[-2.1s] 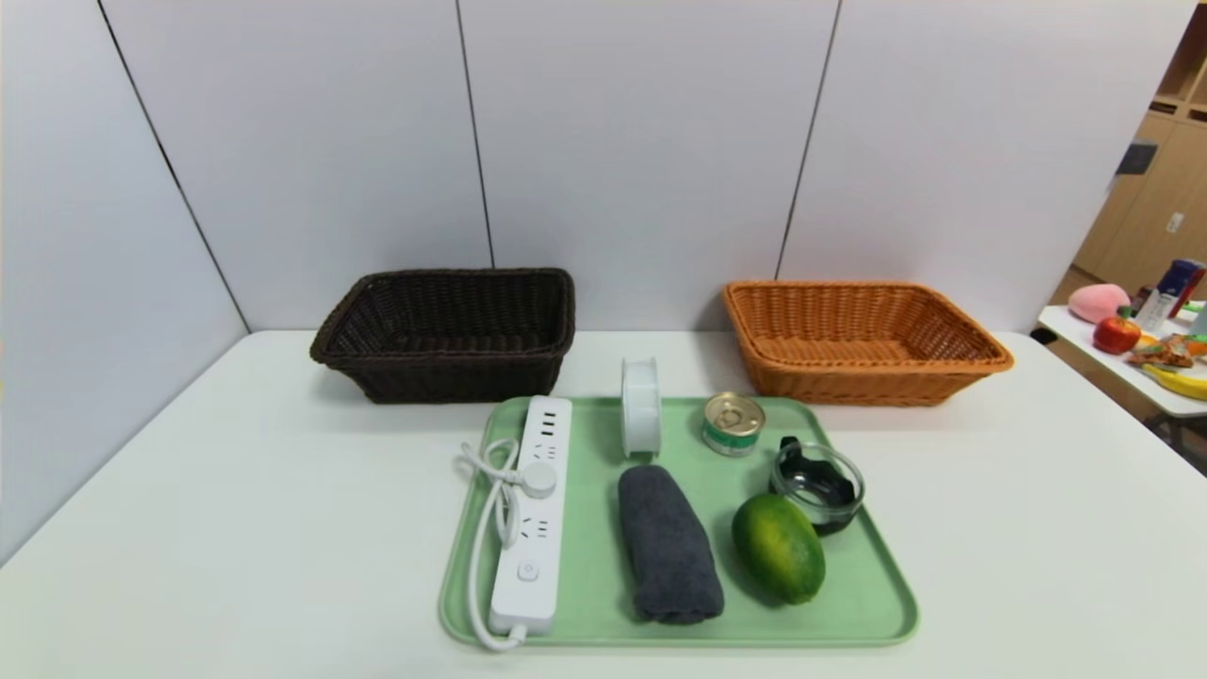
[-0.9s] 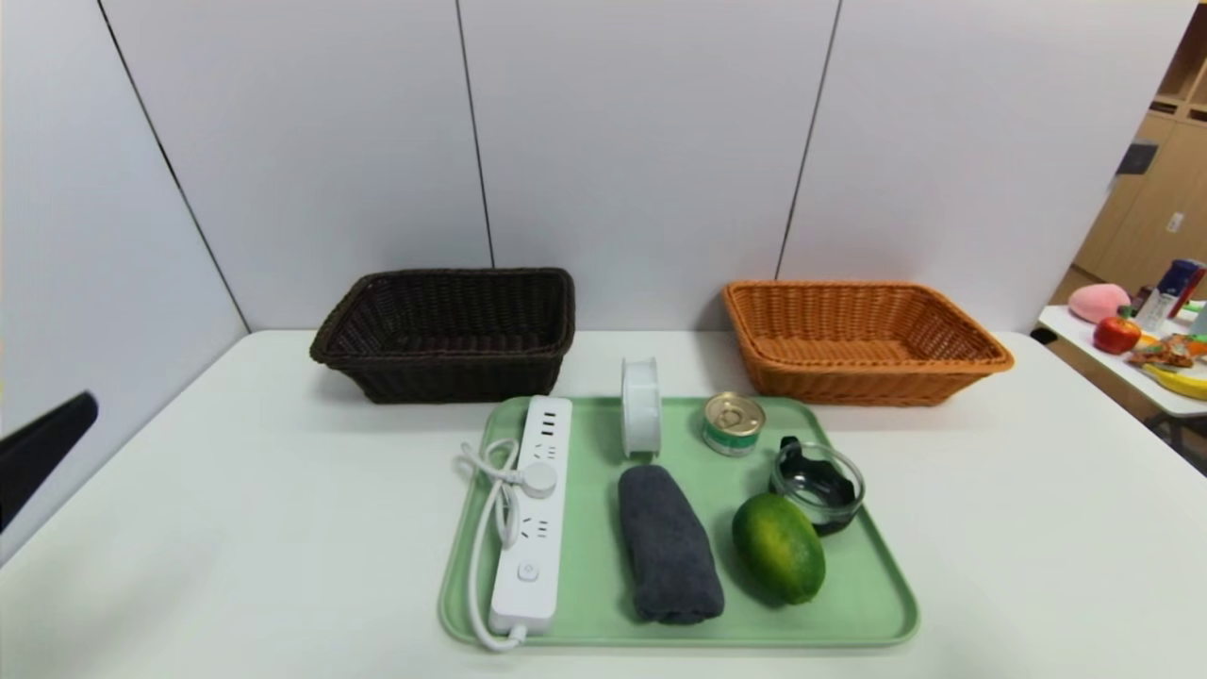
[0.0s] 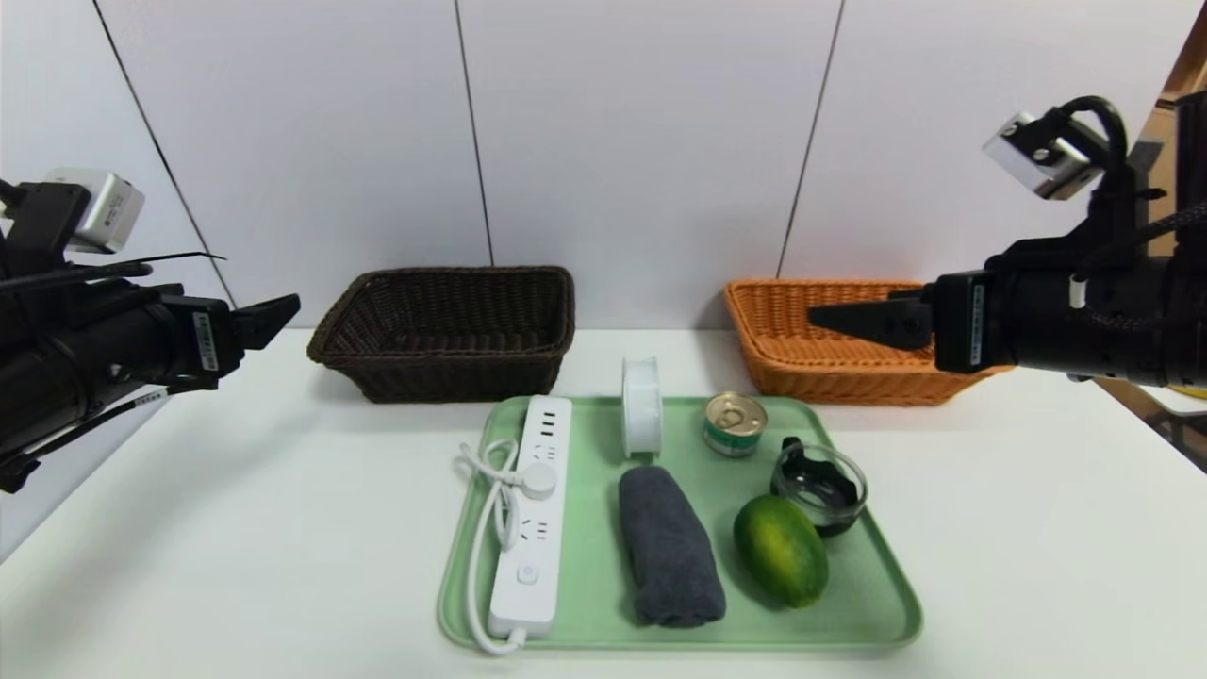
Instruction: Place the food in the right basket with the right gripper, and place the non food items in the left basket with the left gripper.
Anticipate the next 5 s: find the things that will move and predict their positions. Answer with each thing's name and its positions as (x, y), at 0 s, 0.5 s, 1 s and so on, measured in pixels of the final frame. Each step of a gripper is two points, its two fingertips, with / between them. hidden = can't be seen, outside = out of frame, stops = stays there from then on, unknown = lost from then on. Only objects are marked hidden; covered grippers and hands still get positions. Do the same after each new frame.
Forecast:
green mango: (779, 549) (779, 549) (779, 549) (779, 549) (779, 549) (779, 549) (779, 549) (775, 547) (788, 478) (884, 304) (964, 196)
robot's left gripper: (185, 298)/(289, 305) (185, 331)/(290, 343) (186, 349)/(291, 361) (188, 377)/(292, 391) (189, 397)/(293, 410) (193, 406)/(296, 419) stops
robot's right gripper: (834, 310)/(908, 293) (823, 478)/(905, 439) (815, 547)/(895, 496) (779, 544)/(866, 512) (771, 554)/(864, 533) (749, 561)/(843, 543) (732, 562)/(824, 543) (742, 556)/(797, 545) (743, 515)/(795, 503) (881, 253)/(929, 254) (930, 207)/(977, 203)

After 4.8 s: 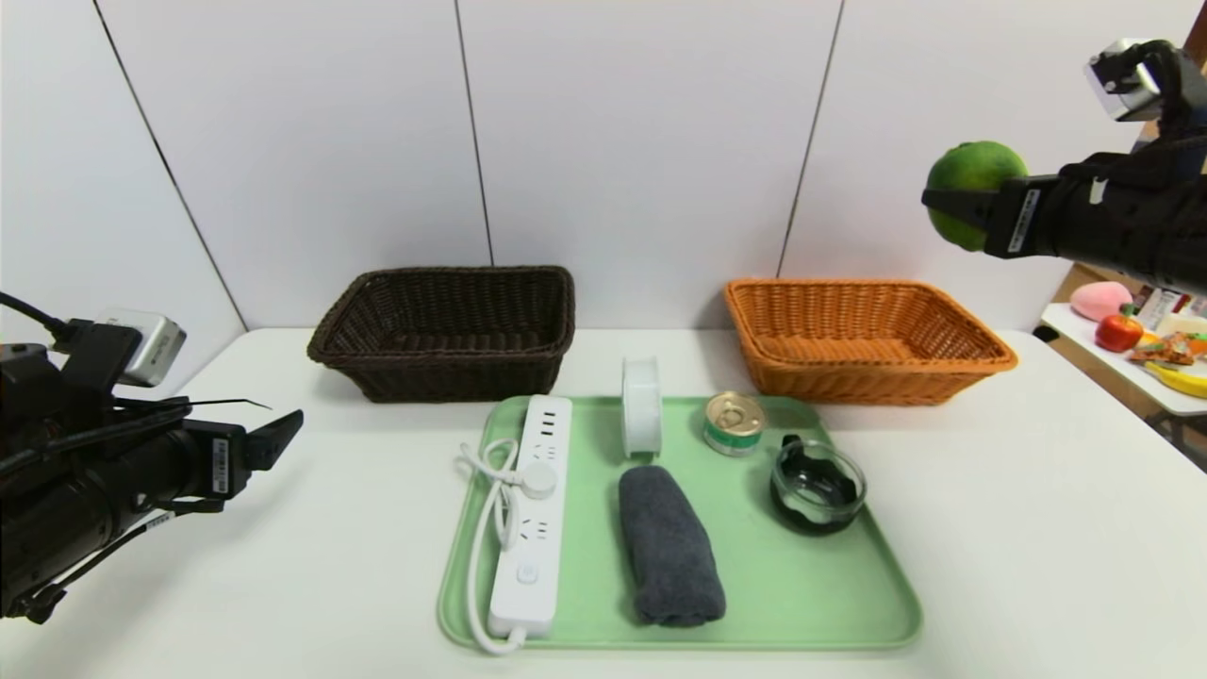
green mango: (977, 196) (945, 202) (927, 286) (916, 308) (904, 320) (891, 333) (902, 345) stops
robot's left gripper: (193, 412)/(295, 423) (191, 414)/(294, 425) (192, 414)/(295, 425) (196, 418)/(298, 429) (202, 419)/(302, 430) (203, 420)/(303, 431) (203, 422)/(303, 433) (198, 427)/(299, 437) (198, 431)/(299, 441) (195, 440)/(297, 450) (189, 447)/(292, 457)
robot's right gripper: (938, 200)/(988, 194) (919, 207)/(964, 205) (899, 293)/(941, 294) (894, 309)/(935, 309) (888, 321)/(928, 321) (877, 323)/(935, 323) (849, 274)/(922, 278) (806, 327)/(889, 323) (881, 501)/(965, 464) (895, 569)/(971, 517) (856, 554)/(932, 513)

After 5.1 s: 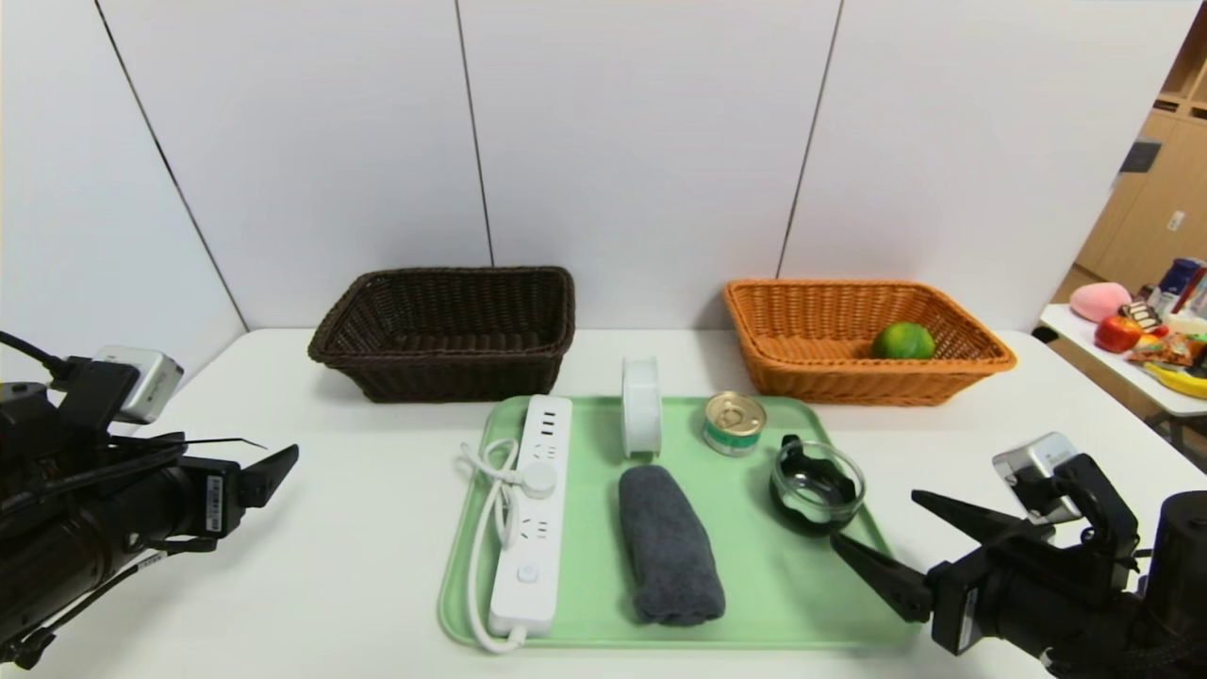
glass cup with black handle: (817, 485) (817, 485) (817, 484) (817, 483) (818, 476) (817, 468) (797, 398) (733, 280) (611, 220) (528, 261) (513, 294)
robot's left gripper: (188, 447)/(291, 457) (187, 445)/(291, 455) (187, 446)/(291, 456) (187, 446)/(291, 456) (186, 447)/(290, 456) (186, 447)/(290, 455) (186, 447)/(290, 456) (182, 446)/(287, 455) (157, 433)/(268, 447) (145, 430)/(260, 442) (134, 376)/(253, 386)
robot's right gripper: (845, 540)/(920, 501) (814, 531)/(890, 494) (795, 517)/(869, 482) (780, 499)/(853, 466) (782, 484)/(839, 461) (785, 483)/(836, 461) (765, 417)/(820, 384) (701, 278)/(762, 249) (567, 201)/(631, 185) (488, 285)/(543, 267) (490, 304)/(542, 286)

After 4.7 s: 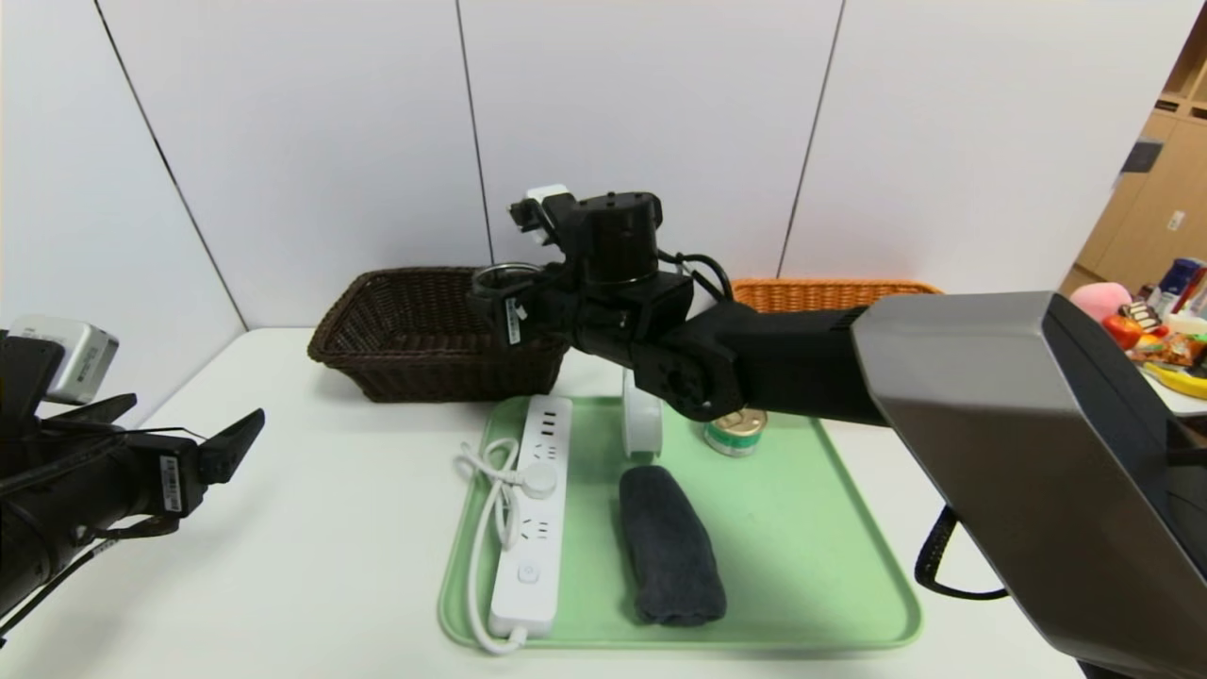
glass cup with black handle: (507, 296) (518, 293) (529, 290) (534, 290) (492, 321) (509, 326) (507, 331) (490, 339) stops
robot's left gripper: (140, 409)/(257, 421) (135, 371)/(254, 381) (138, 380)/(255, 390) (129, 382)/(249, 392) (123, 383)/(245, 393) (116, 384)/(240, 394) (119, 382)/(241, 392) (129, 388)/(249, 396) (136, 393)/(254, 400) stops
robot's right gripper: (481, 295)/(535, 277) (498, 306)/(548, 289) (508, 298)/(557, 281) (509, 293)/(558, 273) (503, 293)/(563, 269) (516, 260)/(585, 237) (611, 223)/(687, 202) (712, 308)/(792, 279) (764, 356)/(848, 325) (747, 421)/(825, 389) (732, 441)/(806, 414)

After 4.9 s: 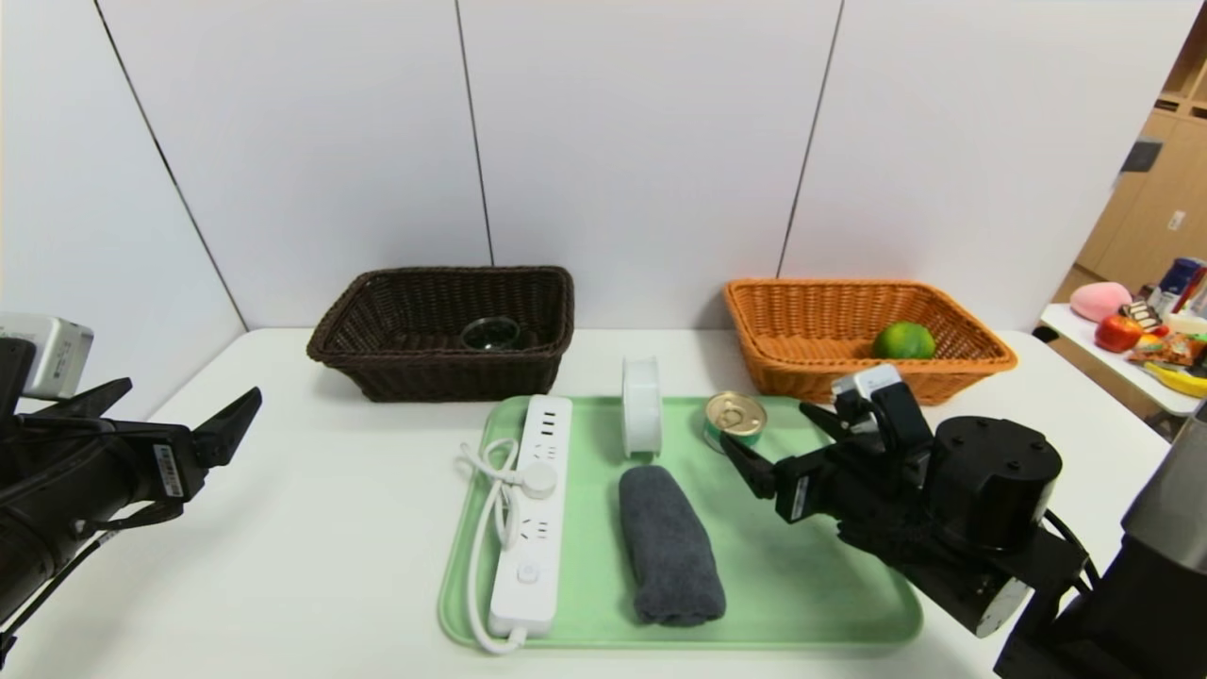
small tin can with green label: (732, 422) (732, 422) (732, 422) (732, 422) (736, 420) (740, 419) (749, 408) (795, 340) (843, 272) (869, 232) (846, 260)
robot's right gripper: (735, 441)/(809, 413) (717, 445)/(788, 419) (709, 441)/(778, 417) (705, 438)/(773, 415) (707, 431)/(764, 413) (717, 428)/(755, 416) (723, 424)/(762, 410) (762, 350)/(809, 332) (814, 270)/(863, 259) (849, 220)/(896, 216) (830, 273)/(874, 270)

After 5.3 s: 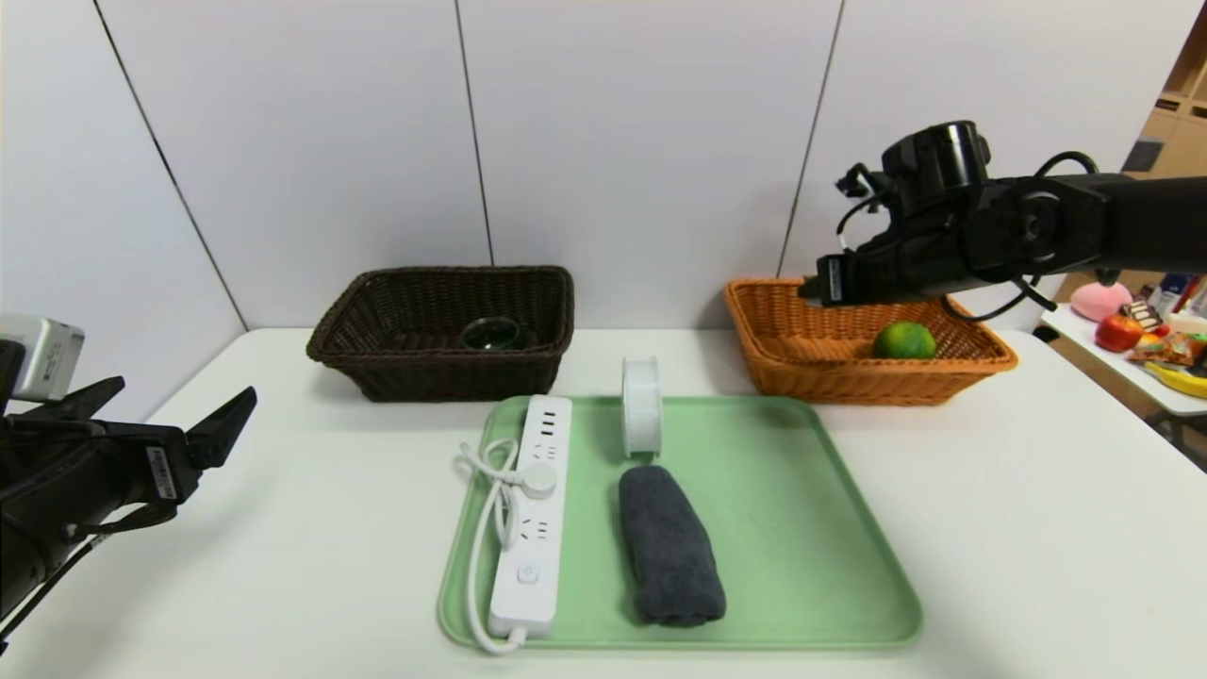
small tin can with green label: (826, 289) (813, 306) hidden hidden hidden hidden hidden hidden (815, 349) stops
robot's right gripper: (816, 292)/(856, 289) (799, 318)/(837, 315) (795, 335)/(832, 332) (793, 341)/(830, 338) (792, 341)/(828, 338) (794, 332)/(831, 329) (792, 329)/(840, 325) (797, 322)/(860, 318) (775, 298)/(852, 290) (699, 388)/(789, 369) (677, 504)/(765, 463)

